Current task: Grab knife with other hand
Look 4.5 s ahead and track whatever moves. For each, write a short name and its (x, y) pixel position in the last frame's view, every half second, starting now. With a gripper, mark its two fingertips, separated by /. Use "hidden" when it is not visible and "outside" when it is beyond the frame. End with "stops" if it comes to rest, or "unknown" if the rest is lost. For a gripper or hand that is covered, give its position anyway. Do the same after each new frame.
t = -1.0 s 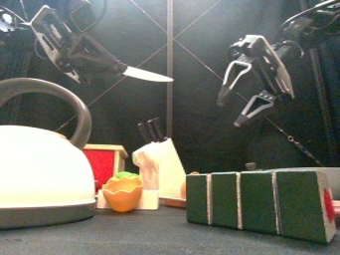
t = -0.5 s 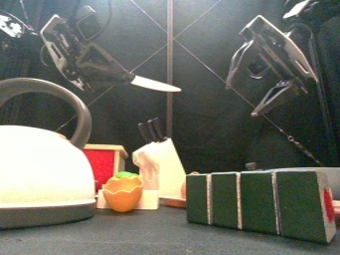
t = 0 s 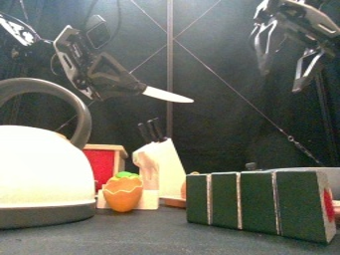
knife with white blade and black handle: (154, 92) (177, 87) (184, 86) (189, 85) (191, 83) (192, 85) (193, 87) stops
robot's left gripper: (137, 86)/(133, 75) (157, 84)/(153, 72) (166, 78)/(162, 65) (169, 84)/(165, 71) (170, 84)/(166, 70) (170, 87)/(166, 73) (171, 91)/(165, 69) (171, 89)/(166, 69) (171, 89)/(164, 72) (171, 95)/(166, 77)
robot's right gripper: (264, 66)/(295, 84) (244, 62)/(261, 89) (220, 55)/(227, 89) (228, 55)/(229, 88) (228, 70)/(228, 80) (229, 76)/(229, 79) (231, 78)/(232, 82) stops

